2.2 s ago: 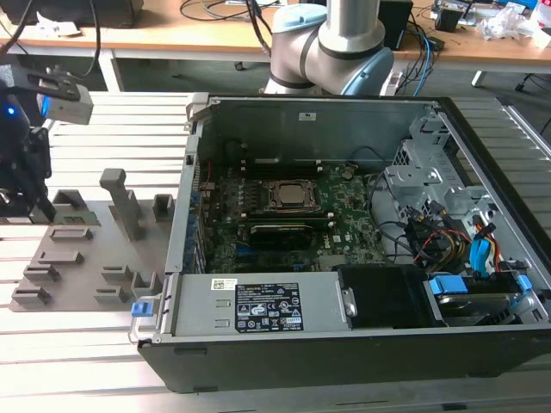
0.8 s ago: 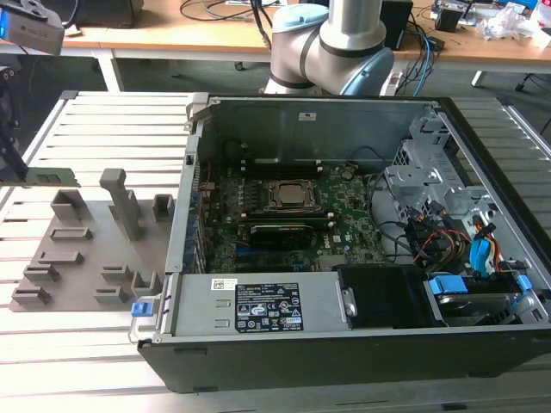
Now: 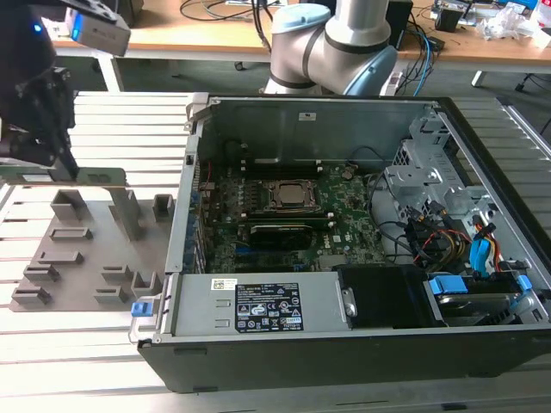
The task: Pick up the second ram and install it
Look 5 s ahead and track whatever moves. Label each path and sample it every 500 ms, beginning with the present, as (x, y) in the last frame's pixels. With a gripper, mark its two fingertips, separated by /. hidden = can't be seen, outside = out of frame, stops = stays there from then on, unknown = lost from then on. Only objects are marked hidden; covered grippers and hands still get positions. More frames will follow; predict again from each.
green RAM stick: (61, 176) (90, 174) (119, 171) (148, 169) (170, 169) (209, 169) (249, 167) (274, 164) (305, 159) (308, 159) (310, 160)
gripper: (76, 193)/(75, 195) (105, 192)/(104, 194) (126, 185)/(125, 188) (160, 185)/(159, 187) (180, 185)/(180, 187) (220, 182)/(220, 184) (249, 180)/(249, 182) (275, 176)/(275, 178) (303, 171)/(303, 173) (310, 170)/(310, 173) (310, 170)/(310, 173)

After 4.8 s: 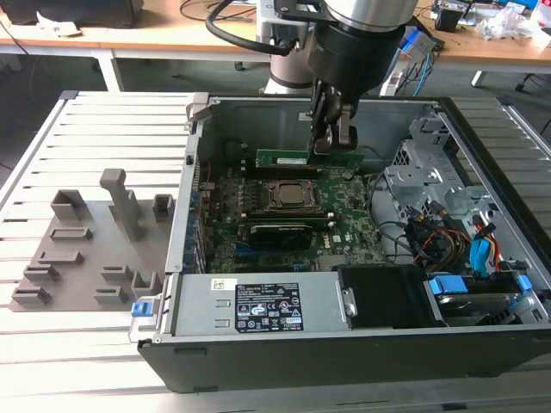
green RAM stick: (310, 159) (310, 161) (308, 170) (306, 179) (305, 186) (304, 190) (302, 193) (301, 195) (300, 197) stops
gripper: (310, 170)/(310, 173) (310, 172)/(310, 174) (308, 183)/(308, 185) (307, 191)/(307, 193) (306, 197)/(306, 199) (305, 199)/(306, 201) (305, 202)/(305, 204) (304, 204)/(305, 206) (303, 202)/(303, 204) (303, 204)/(303, 206) (303, 207)/(303, 209)

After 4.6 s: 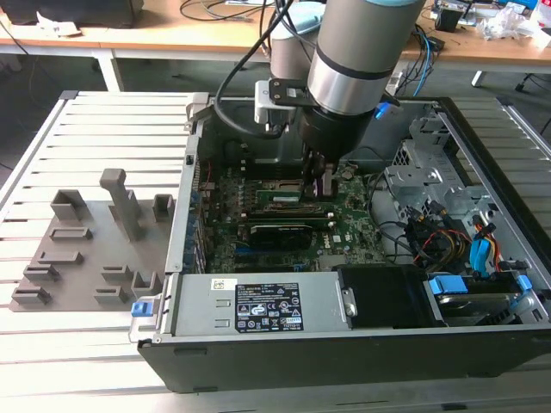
green RAM stick: (300, 198) (298, 199) (297, 200) (295, 200) (292, 203) (291, 206) (290, 208) stops
gripper: (303, 205)/(303, 207) (302, 207)/(303, 209) (299, 206)/(299, 208) (297, 206)/(297, 208) (293, 208)/(294, 210) (293, 212)/(293, 214) (292, 214)/(292, 216) stops

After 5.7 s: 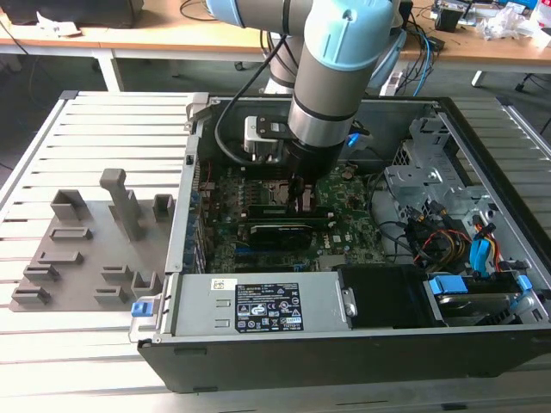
gripper: (290, 216)/(290, 217) (291, 217)/(291, 218) (290, 217)/(291, 219) (290, 216)/(291, 220) (292, 202)/(292, 204) (292, 198)/(292, 198) (292, 197)/(292, 198) (296, 199)/(296, 199) (313, 207)/(313, 207) (319, 211)/(319, 211) (320, 211)/(320, 211)

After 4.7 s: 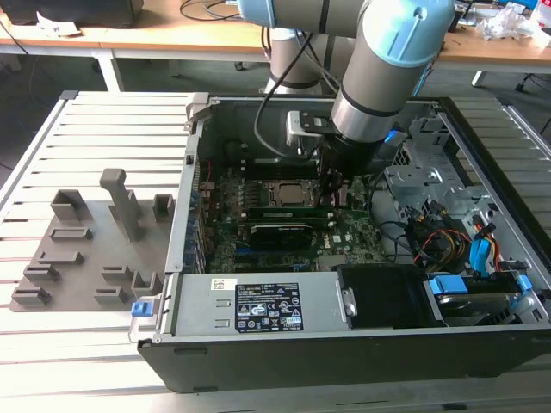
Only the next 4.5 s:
gripper: (319, 212)/(319, 213) (318, 210)/(318, 210) (301, 211)/(301, 211) (283, 212)/(283, 212) (271, 213)/(271, 214) (269, 215)/(269, 215) (274, 210)/(274, 211) (290, 202)/(290, 203) (291, 191)/(291, 191) (291, 190)/(291, 191)

